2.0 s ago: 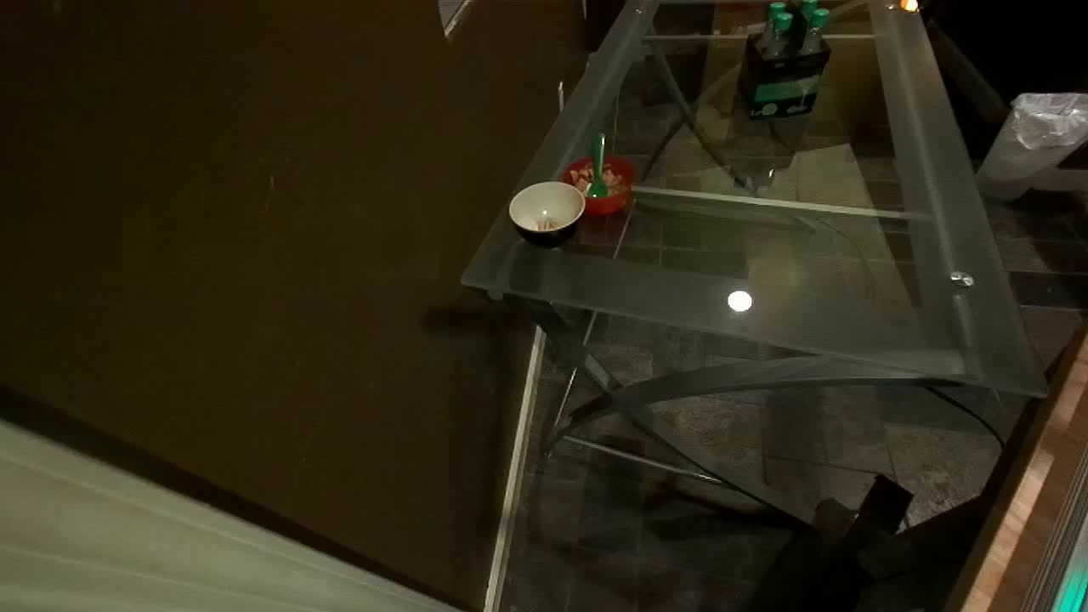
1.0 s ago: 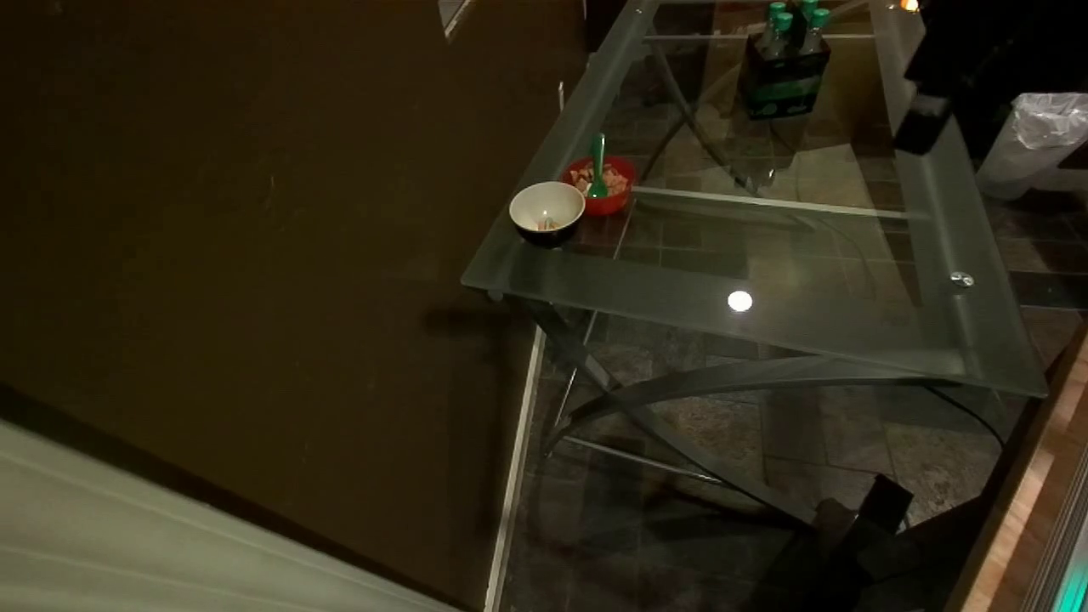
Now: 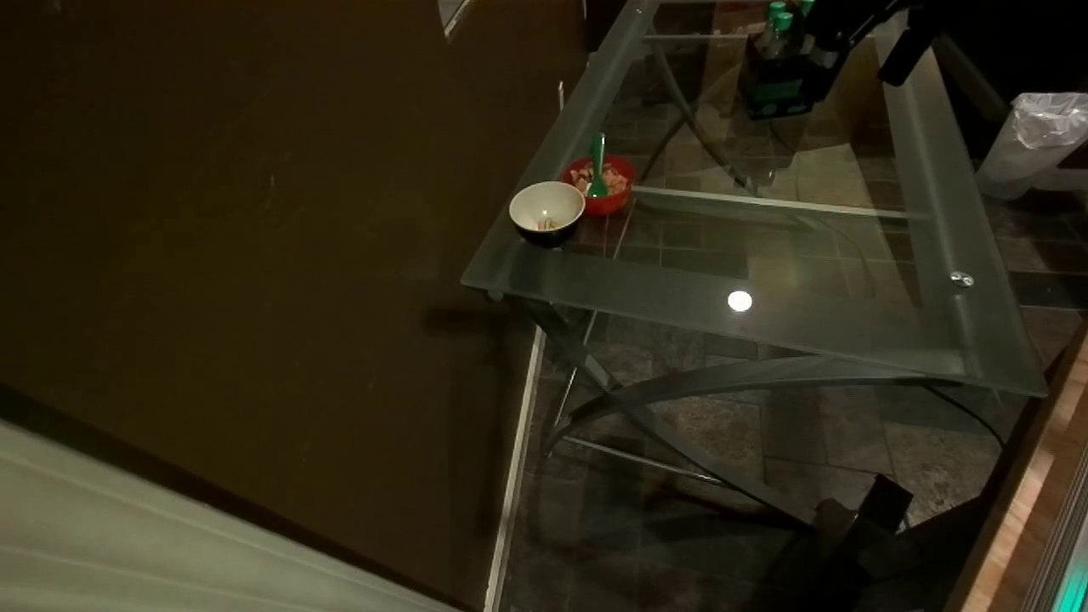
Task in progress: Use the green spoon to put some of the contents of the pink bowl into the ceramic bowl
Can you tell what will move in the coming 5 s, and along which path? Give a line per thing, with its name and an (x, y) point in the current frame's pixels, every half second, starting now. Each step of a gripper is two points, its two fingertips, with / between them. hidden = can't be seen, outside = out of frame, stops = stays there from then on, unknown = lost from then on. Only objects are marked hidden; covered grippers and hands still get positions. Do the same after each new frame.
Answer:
gripper: (887, 81)/(817, 93) (796, 100)/(725, 105) (715, 112)/(653, 111) (662, 127)/(605, 123) (648, 130)/(592, 123) (648, 144)/(593, 137) (633, 154)/(586, 147) (613, 160)/(578, 154) (603, 169)/(578, 165) stops

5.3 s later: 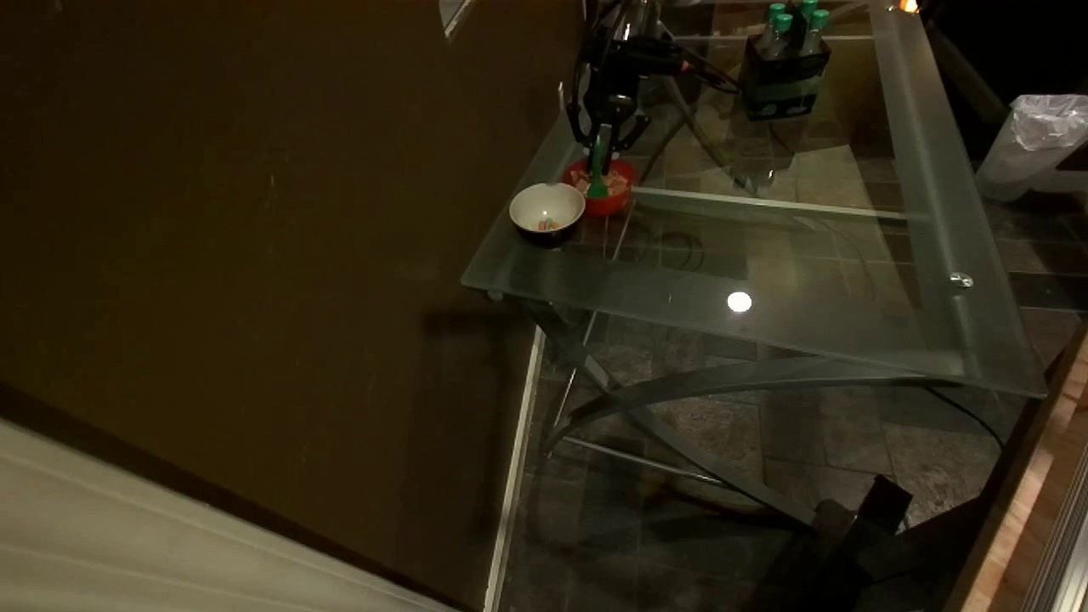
green spoon: (598, 170) (598, 170) (597, 162) (596, 150) (590, 146) (585, 150) (594, 148) (600, 139) stops
gripper: (605, 176)/(589, 174) (602, 175)/(593, 174) (598, 169)/(589, 168) (599, 143)/(591, 142) (592, 130)/(584, 130) (585, 138)/(576, 139) (596, 129)/(587, 130) (602, 126)/(593, 127) stops

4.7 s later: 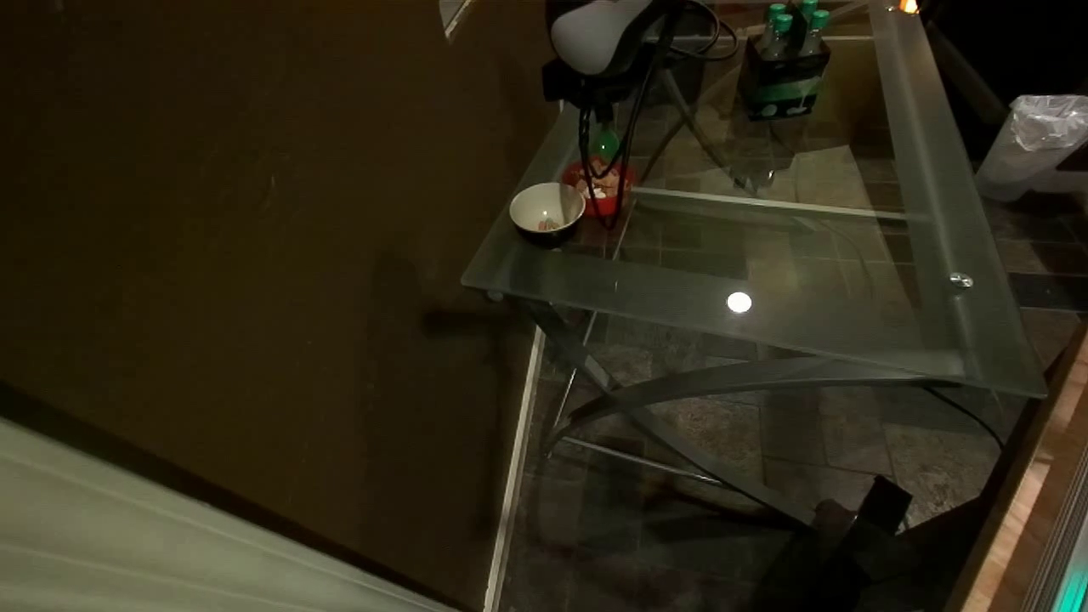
green spoon: (605, 134) (606, 137) (605, 139) (601, 141) (594, 147) (589, 152) (587, 156) (586, 159) stops
gripper: (607, 116)/(598, 117) (604, 121)/(596, 122) (600, 120)/(591, 122) (595, 124)/(587, 126) (590, 131)/(581, 132) (584, 137)/(576, 139) (583, 142)/(575, 144) (584, 147)/(575, 149) stops

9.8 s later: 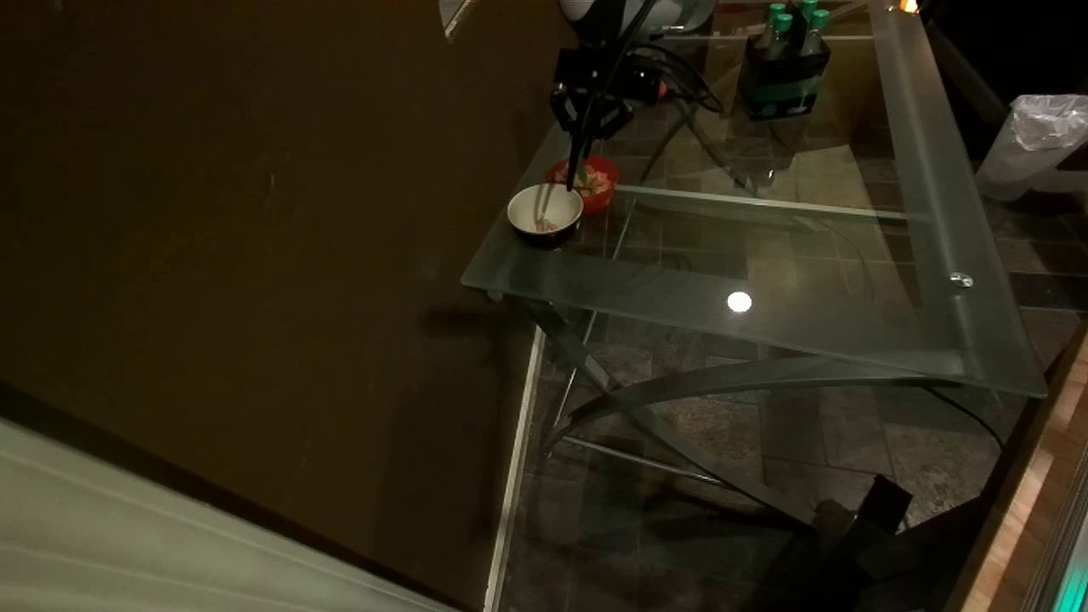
green spoon: (583, 162) (584, 159) (585, 157) (577, 149) (562, 149) (546, 164) (537, 172) (537, 170) (537, 168) (541, 169) (545, 147)
gripper: (583, 157)/(575, 155) (586, 157)/(578, 155) (590, 156)/(582, 154) (583, 149)/(575, 147) (562, 134)/(553, 132) (547, 152)/(538, 150) (541, 162)/(532, 161) (548, 161)/(539, 161) (540, 157)/(531, 158) (536, 145)/(527, 148) (539, 129)/(530, 131)

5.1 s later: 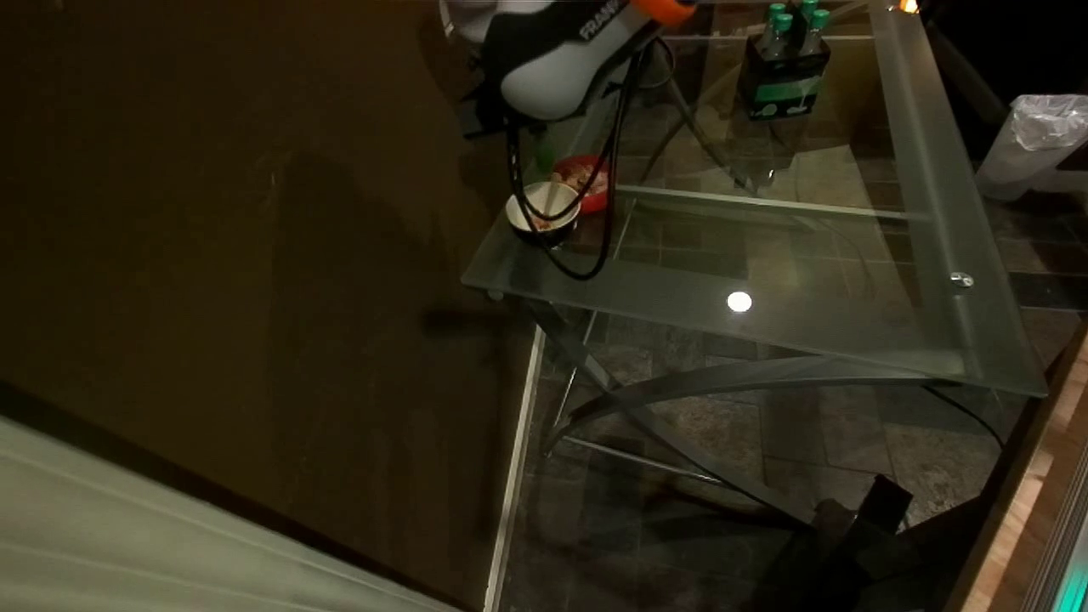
green spoon: (546, 143) (557, 138) (578, 141) (582, 151) (582, 159) (581, 163) (576, 164) (568, 159) stops
gripper: (540, 123)/(531, 125) (557, 115)/(547, 115) (583, 126)/(574, 125) (587, 141)/(579, 140) (585, 147)/(577, 146) (585, 155)/(577, 153) (584, 160)/(576, 159) (591, 151)/(556, 145) (615, 117)/(558, 117) (642, 101)/(585, 95) unknown

